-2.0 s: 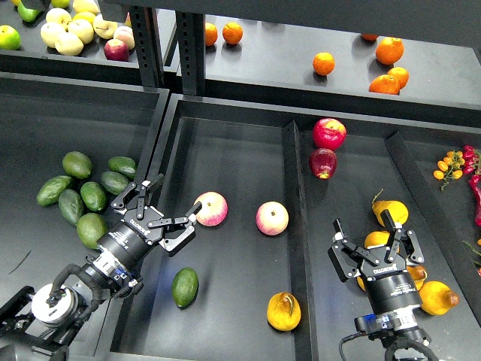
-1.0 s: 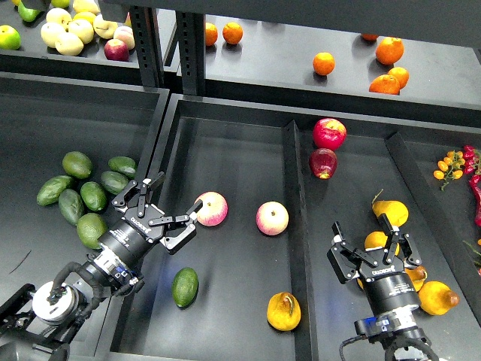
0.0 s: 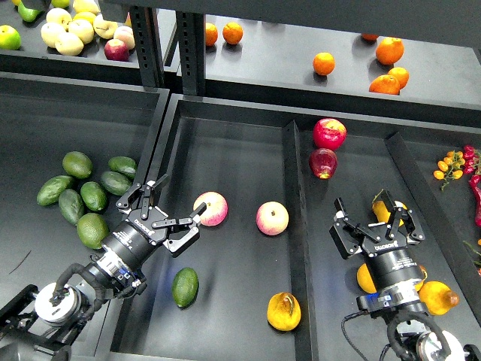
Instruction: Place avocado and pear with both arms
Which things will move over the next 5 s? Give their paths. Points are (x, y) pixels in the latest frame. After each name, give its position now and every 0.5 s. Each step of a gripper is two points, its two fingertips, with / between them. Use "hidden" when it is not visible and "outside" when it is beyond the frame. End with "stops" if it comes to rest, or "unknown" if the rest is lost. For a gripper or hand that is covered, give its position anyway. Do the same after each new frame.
robot's left gripper: (173, 184)/(206, 211) (170, 192)/(203, 218) (164, 178)/(190, 214) (214, 210)/(211, 257) (227, 244)/(196, 273) (219, 273)/(179, 281) (214, 267)/(174, 263) (200, 267)/(161, 266) (198, 278)/(159, 277) (196, 280)/(158, 280) (197, 282)/(162, 283)
robot's right gripper: (380, 198)/(338, 204) (380, 199)/(339, 205) (379, 199)/(338, 205) (395, 165)/(353, 169) (401, 149)/(358, 152) (411, 123)/(367, 125) (418, 121)/(373, 122) stops

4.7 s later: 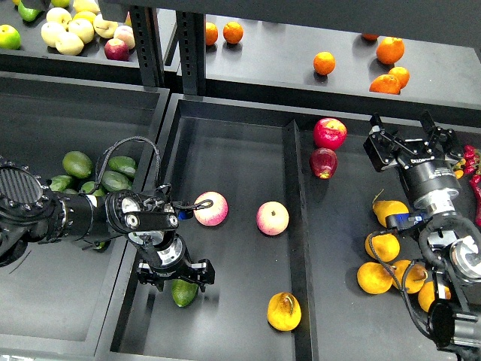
green avocado: (185, 287) (186, 288) (186, 289) (193, 290) (205, 280) (175, 232) (110, 188) (99, 201) (86, 208) (89, 206) (102, 208)
robot's left gripper: (196, 282)/(158, 282) (197, 283)/(165, 283) (193, 282)/(168, 284) (190, 284)/(180, 285) (211, 268)/(201, 270) (176, 190)/(166, 194) (107, 180)/(97, 185) (97, 198)/(85, 205) (85, 201)/(66, 213) (90, 194)/(57, 213) (133, 160)/(105, 187)
robot's right gripper: (416, 122)/(373, 123) (416, 124)/(373, 125) (416, 124)/(373, 125) (417, 125)/(373, 126) (416, 129)/(373, 130) (414, 133)/(370, 134) (413, 134)/(370, 135) (416, 132)/(372, 133) stops

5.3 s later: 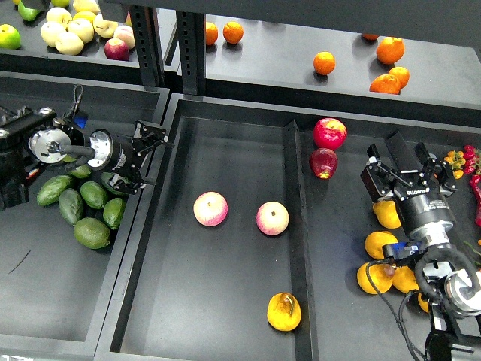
yellow pear: (283, 311) (283, 311) (283, 311) (283, 311) (283, 311) (283, 311) (283, 311) (283, 311) (281, 310) (280, 309) (303, 310)
robot's left gripper: (164, 148)/(147, 182) (205, 176)/(211, 216) (174, 170)/(199, 203) (155, 180)/(185, 209) (142, 179)/(177, 205) (142, 182)/(176, 208) (142, 184)/(176, 211) (141, 187)/(175, 213) (140, 188)/(175, 215) (140, 190)/(174, 216) (139, 193)/(173, 219)
robot's right gripper: (413, 152)/(370, 153) (402, 186)/(360, 189) (383, 218)/(346, 240) (386, 225)/(361, 262) (364, 243)/(357, 285) (320, 263)/(320, 305) (304, 279)/(308, 321) (293, 280)/(295, 315) (288, 287)/(289, 311) (287, 297)/(288, 308) (286, 269)/(286, 279)

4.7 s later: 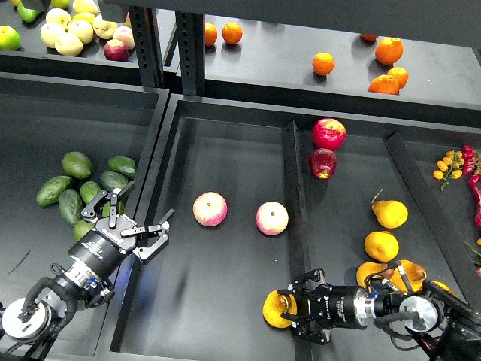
yellow pear: (280, 309) (314, 311) (348, 312) (365, 315) (366, 315) (368, 313) (368, 313) (368, 313) (368, 313) (368, 313) hidden
robot's left gripper: (139, 191)/(174, 218) (139, 193)/(173, 219) (138, 195)/(172, 221) (138, 195)/(172, 221) (138, 196)/(172, 222) (138, 195)/(173, 221) (138, 196)/(173, 222) (137, 197)/(172, 223) (130, 208)/(165, 230) (133, 200)/(169, 223) (136, 175)/(174, 200)
robot's right gripper: (287, 296)/(287, 307) (304, 248)/(302, 259) (377, 263)/(375, 275) (380, 303)/(379, 318) (389, 291)/(386, 329) (432, 223)/(426, 264) (349, 192)/(332, 229) (316, 224)/(286, 249) (334, 237)/(301, 255) (346, 227)/(308, 242) (341, 217)/(302, 234)

